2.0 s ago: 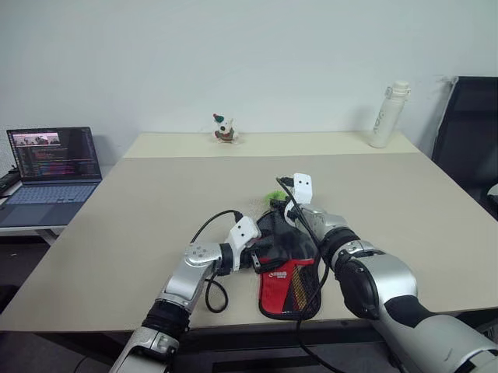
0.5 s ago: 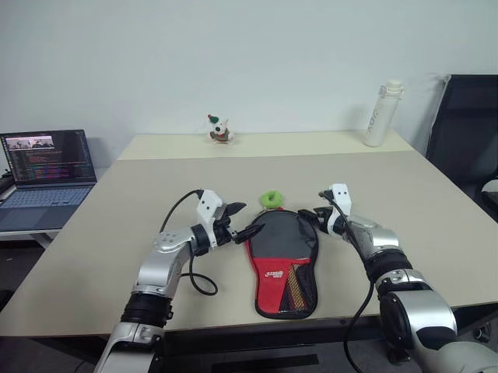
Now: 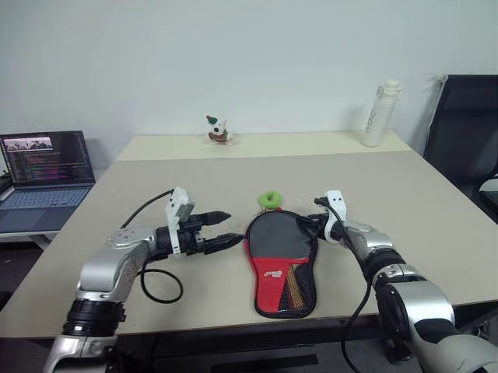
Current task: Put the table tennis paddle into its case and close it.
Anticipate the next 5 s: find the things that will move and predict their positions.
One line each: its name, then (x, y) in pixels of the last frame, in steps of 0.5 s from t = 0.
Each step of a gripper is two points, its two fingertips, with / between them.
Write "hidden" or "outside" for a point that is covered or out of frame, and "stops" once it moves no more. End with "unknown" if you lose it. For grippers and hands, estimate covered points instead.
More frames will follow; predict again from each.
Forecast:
red and black paddle case: (282, 262) (281, 264) (284, 270) (284, 270) (284, 270) (284, 270) (284, 270) (284, 270) (284, 270) (286, 270) (293, 270)
green plush ring zipper pull: (269, 200) (270, 200) (271, 206) (272, 207) (272, 207) (271, 207) (270, 206) (269, 206) (268, 206) (294, 194) (332, 196)
left gripper: (231, 215)/(245, 237) (235, 218)/(245, 242) (242, 216)/(252, 239) (254, 228)/(268, 253) (259, 238)/(270, 261) (258, 239)/(269, 263) (257, 240)/(269, 264) (263, 240)/(276, 264) (270, 240)/(282, 263) (277, 236)/(289, 262) (282, 235)/(294, 260)
right gripper: (297, 222)/(307, 217) (299, 225)/(301, 219) (299, 228)/(302, 224) (293, 211)/(314, 207) (274, 193)/(292, 193) (258, 207)/(273, 203) (260, 205)/(268, 202) (260, 206)/(266, 203) (259, 207)/(263, 203) (289, 194)/(293, 190) (329, 197)/(332, 194)

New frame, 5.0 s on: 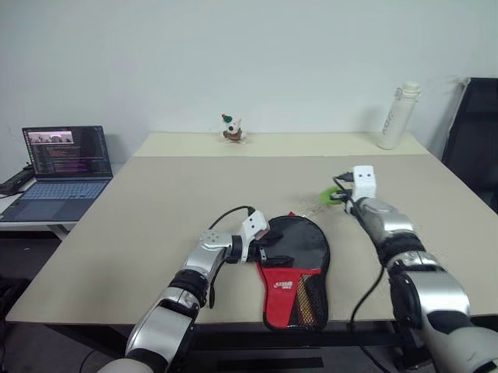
red and black paddle case: (293, 270) (297, 270) (300, 271) (302, 271) (294, 269) (295, 269) (291, 268) (286, 267) (280, 264) (282, 265) (286, 264)
green plush ring zipper pull: (332, 196) (359, 228) (361, 273) (364, 287) (359, 287) (360, 287) (356, 285) (350, 281) (341, 276) (342, 276) (346, 277)
left gripper: (282, 235)/(294, 260) (284, 232)/(297, 255) (285, 230)/(300, 253) (286, 229)/(301, 253) (280, 214)/(292, 239) (246, 223)/(257, 246) (239, 224)/(250, 247) (237, 223)/(248, 246) (240, 224)/(251, 247) (254, 225)/(263, 250) (278, 236)/(289, 260)
right gripper: (329, 197)/(332, 194) (363, 233)/(363, 226) (360, 276)/(365, 271) (363, 286)/(375, 277) (340, 226)/(356, 218) (310, 220)/(324, 213) (303, 225)/(312, 220) (300, 223)/(305, 219) (293, 219)/(298, 212) (297, 224)/(309, 216) (331, 258)/(349, 246)

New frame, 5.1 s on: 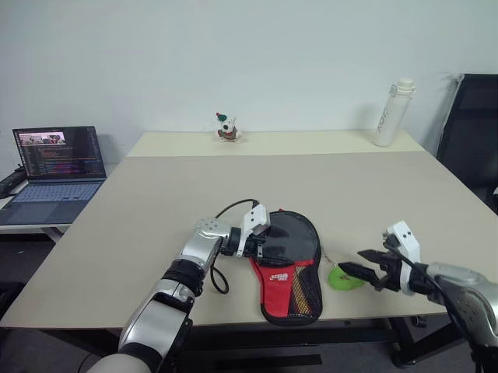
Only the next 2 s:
red and black paddle case: (287, 264) (289, 265) (292, 266) (296, 267) (299, 267)
green plush ring zipper pull: (346, 277) (348, 279) (349, 282) (348, 309) (339, 364)
left gripper: (283, 238)/(294, 262) (289, 243)/(295, 271) (293, 244)/(298, 272) (297, 244)/(302, 272) (299, 244)/(305, 270)
right gripper: (338, 265)/(357, 253) (337, 278)/(357, 264) (346, 280)/(356, 269) (347, 308)/(348, 294) (338, 366)/(343, 351)

